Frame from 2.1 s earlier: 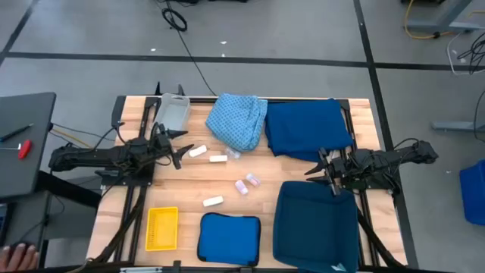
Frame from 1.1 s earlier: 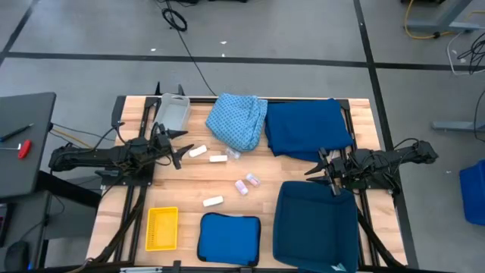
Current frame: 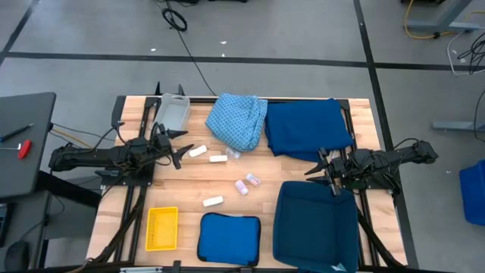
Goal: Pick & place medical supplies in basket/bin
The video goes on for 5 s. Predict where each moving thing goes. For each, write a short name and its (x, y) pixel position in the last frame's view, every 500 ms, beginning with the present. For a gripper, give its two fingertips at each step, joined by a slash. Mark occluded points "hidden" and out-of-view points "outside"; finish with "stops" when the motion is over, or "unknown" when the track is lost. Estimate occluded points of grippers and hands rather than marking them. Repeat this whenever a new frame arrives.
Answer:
robot's left gripper: (188, 132)/(194, 145) (188, 132)/(194, 145) (188, 132)/(194, 145) (188, 132)/(194, 145) (189, 134)/(194, 145) (190, 136)/(194, 146) (193, 139)/(196, 152) (189, 131)/(194, 143) (194, 142)/(197, 155) (200, 141)/(204, 154) (196, 143)/(201, 157)
robot's right gripper: (306, 180)/(304, 175) (306, 180)/(304, 175) (307, 178)/(305, 173) (309, 176)/(307, 171) (307, 166)/(306, 161) (305, 154)/(306, 149) (299, 158)/(301, 149) (293, 150)/(297, 140) (280, 150)/(284, 141) stops

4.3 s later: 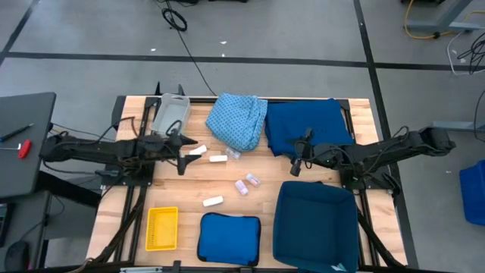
white gauze roll: (198, 151) (198, 151) hidden (198, 151) (198, 151) (198, 151) (199, 151) (207, 152) (227, 152) (220, 138) (203, 117)
robot's left gripper: (198, 142)/(201, 155) (199, 140)/(204, 154) (195, 146)/(200, 160) (198, 147)/(202, 159) (197, 147)/(202, 159) (198, 149)/(201, 157) (199, 153)/(200, 155) (208, 153)/(208, 154) (229, 153)/(229, 153) (221, 141)/(222, 141) (201, 117)/(202, 118)

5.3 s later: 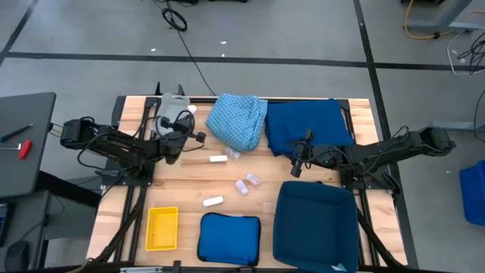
white gauze roll: (191, 111) (183, 113) (181, 113) (173, 113) (169, 114) stops
robot's left gripper: (191, 114)/(191, 114) (182, 116)/(183, 116) (182, 117)/(182, 117) (178, 114)/(185, 116) (181, 112)/(190, 117) (209, 130)/(214, 139) (220, 147)/(222, 157) (218, 150)/(219, 162) (216, 152)/(217, 164) (215, 155)/(216, 166) (216, 158)/(216, 164)

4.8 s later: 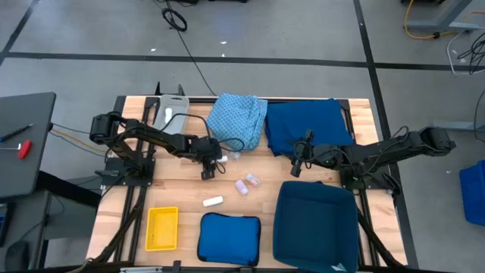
white gauze roll: (218, 159) (219, 159) (226, 161) (233, 159) (223, 145) (210, 121) (185, 112) (180, 112) (183, 113) (180, 112) (177, 115)
robot's left gripper: (216, 156)/(216, 165) (216, 159)/(216, 161) (221, 163)/(221, 166) (237, 161)/(236, 164) (225, 149)/(225, 152) (210, 124)/(212, 125) (184, 115)/(187, 115) (181, 116)/(183, 116) (182, 116)/(187, 117) (177, 116)/(184, 116) (177, 116)/(183, 116)

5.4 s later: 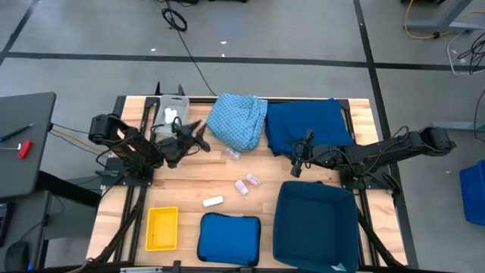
white gauze roll: (213, 201) (213, 201) (213, 201) (213, 201) (213, 201) (213, 201) (214, 200) (218, 194) (222, 183) (227, 172) (216, 145)
robot's left gripper: (203, 121)/(207, 124) (224, 155)/(224, 160) (225, 184)/(223, 189) (216, 186)/(214, 198) (215, 190)/(214, 202) (214, 195)/(213, 206) (216, 196)/(216, 206) (218, 190)/(218, 192) (237, 191)/(237, 193) (230, 171)/(230, 173) (218, 142)/(220, 143)

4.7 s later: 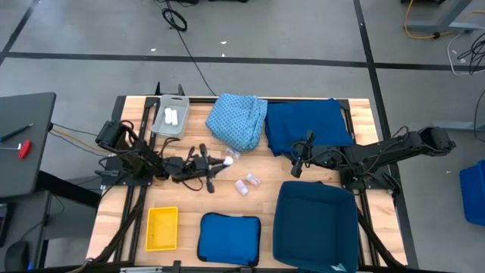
white gauze roll: (227, 162) (209, 134) (196, 117) (180, 108) (175, 108) (170, 108) (172, 110) (173, 111) (173, 111) (174, 112) (177, 110)
robot's left gripper: (229, 161)/(229, 163) (209, 132)/(211, 133) (195, 116)/(197, 117) (179, 108)/(181, 109) (174, 110)/(176, 110) (170, 109)/(172, 109) (173, 111)/(175, 110) (173, 111)/(175, 110) (179, 110)/(181, 110) (189, 116)/(191, 116) (183, 110)/(185, 110)

